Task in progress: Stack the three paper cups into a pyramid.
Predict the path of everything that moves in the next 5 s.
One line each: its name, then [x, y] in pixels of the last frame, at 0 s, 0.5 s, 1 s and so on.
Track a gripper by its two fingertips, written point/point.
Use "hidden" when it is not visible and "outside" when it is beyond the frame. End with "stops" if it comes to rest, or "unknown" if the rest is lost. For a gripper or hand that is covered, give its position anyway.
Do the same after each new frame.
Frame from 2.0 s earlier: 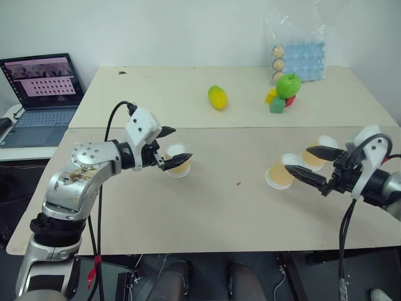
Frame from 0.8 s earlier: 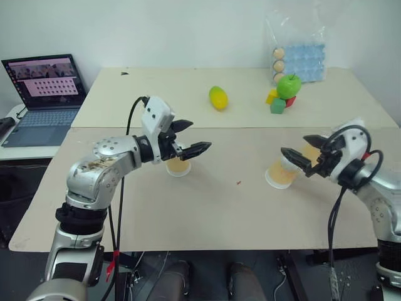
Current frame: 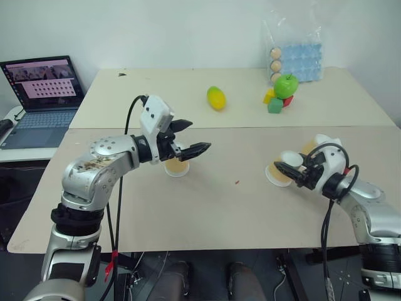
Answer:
orange and white paper cup: [283, 169] [237, 155] [218, 170] [217, 171] [216, 172] [216, 172] [216, 172] [216, 172] [216, 172] [215, 172] [212, 171]
orange and white paper cup: [318, 153] [311, 150] [311, 150] [311, 150] [311, 150] [311, 150] [308, 147] [305, 145] [298, 140] [258, 165] [241, 173]
left gripper: [211, 144]/[193, 123] [212, 152]/[195, 129] [211, 152]/[195, 129] [213, 151]/[196, 129] [214, 154]/[197, 130] [216, 162]/[200, 137] [215, 161]/[200, 136] [214, 159]/[199, 135] stops
right gripper: [273, 163]/[296, 153] [227, 152]/[247, 137] [208, 167]/[225, 152] [238, 149]/[254, 134] [293, 131]/[313, 118] [310, 162]/[334, 157] [304, 153]/[327, 146] [298, 143]/[320, 135] [289, 134]/[310, 122] [248, 164]/[261, 144] [231, 171]/[243, 152]

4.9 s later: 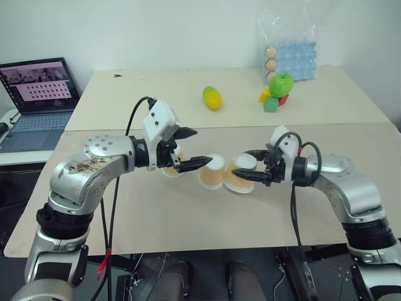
orange and white paper cup: [176, 159] [176, 159] [176, 159] [176, 159] [176, 159] [176, 159] [178, 159] [179, 160] [181, 151] [215, 108] [242, 127]
left gripper: [213, 158]/[198, 132] [212, 158]/[197, 132] [212, 157]/[196, 131] [200, 156]/[184, 131] [156, 144]/[135, 125] [158, 159]/[137, 145] [180, 160]/[159, 146] [192, 152]/[174, 139] [194, 139]/[178, 128] [234, 98]/[220, 77] [263, 120]/[253, 99]
right gripper: [231, 171]/[243, 152] [231, 170]/[243, 152] [241, 161]/[253, 143] [266, 159]/[274, 137] [260, 173]/[266, 151] [262, 173]/[269, 152] [264, 170]/[271, 150] [263, 169]/[272, 148] [263, 166]/[273, 146] [258, 169]/[268, 147] [263, 180]/[274, 159]

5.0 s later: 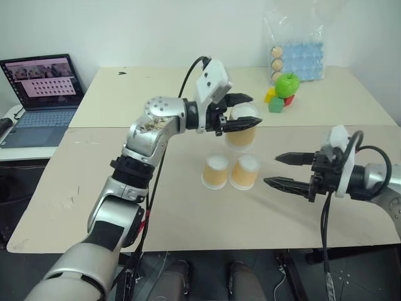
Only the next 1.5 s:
orange and white paper cup: [242, 127] [245, 144] [243, 147] [241, 150]
left gripper: [263, 120]/[253, 99] [264, 140]/[259, 119] [261, 142]/[255, 116] [258, 144]/[251, 114]

